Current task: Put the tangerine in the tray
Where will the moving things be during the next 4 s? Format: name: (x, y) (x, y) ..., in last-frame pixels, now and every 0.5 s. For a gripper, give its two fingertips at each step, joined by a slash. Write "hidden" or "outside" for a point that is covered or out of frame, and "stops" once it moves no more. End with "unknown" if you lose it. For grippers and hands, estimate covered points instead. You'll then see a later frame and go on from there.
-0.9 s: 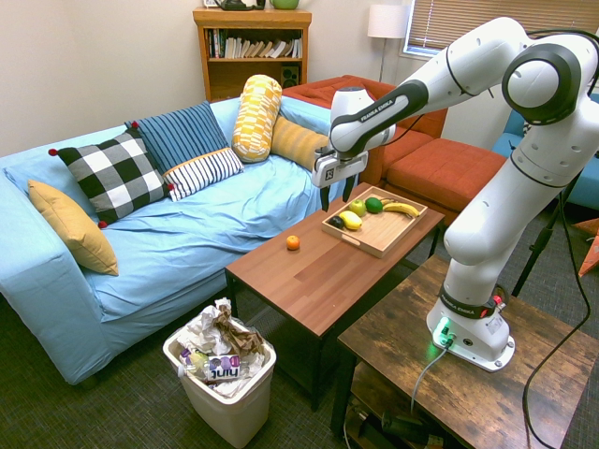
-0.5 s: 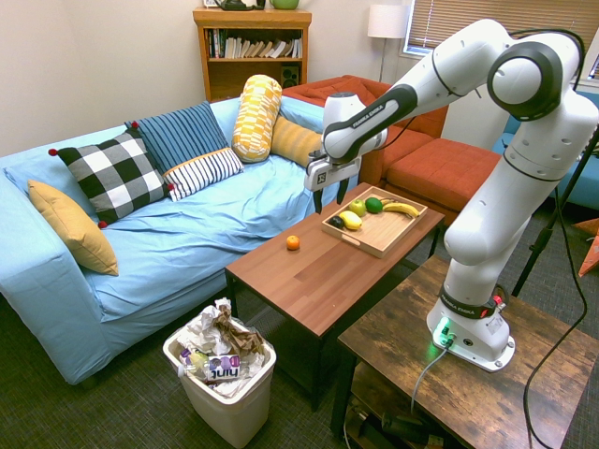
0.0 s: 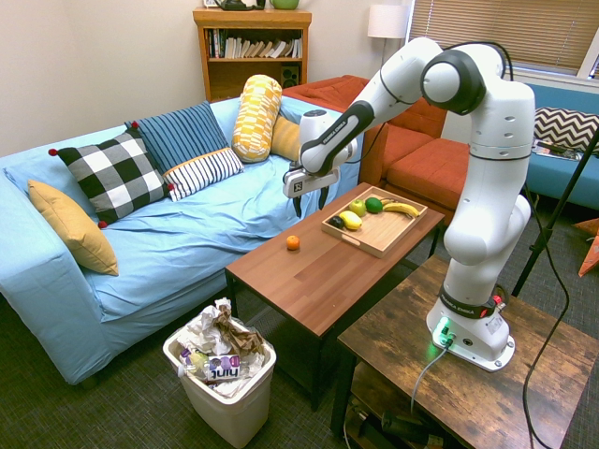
orange tangerine: (293, 243) (293, 243) (293, 243) (293, 243) (296, 240) (320, 216) (344, 193) (375, 217) (377, 226)
robot gripper: (299, 217)/(320, 209) (287, 228)/(307, 220) (287, 242)/(307, 234) (285, 247)/(303, 238) (289, 245)/(304, 238) (314, 220)/(327, 214) (339, 195)/(350, 191) (371, 221)/(382, 217) (372, 229)/(383, 224)

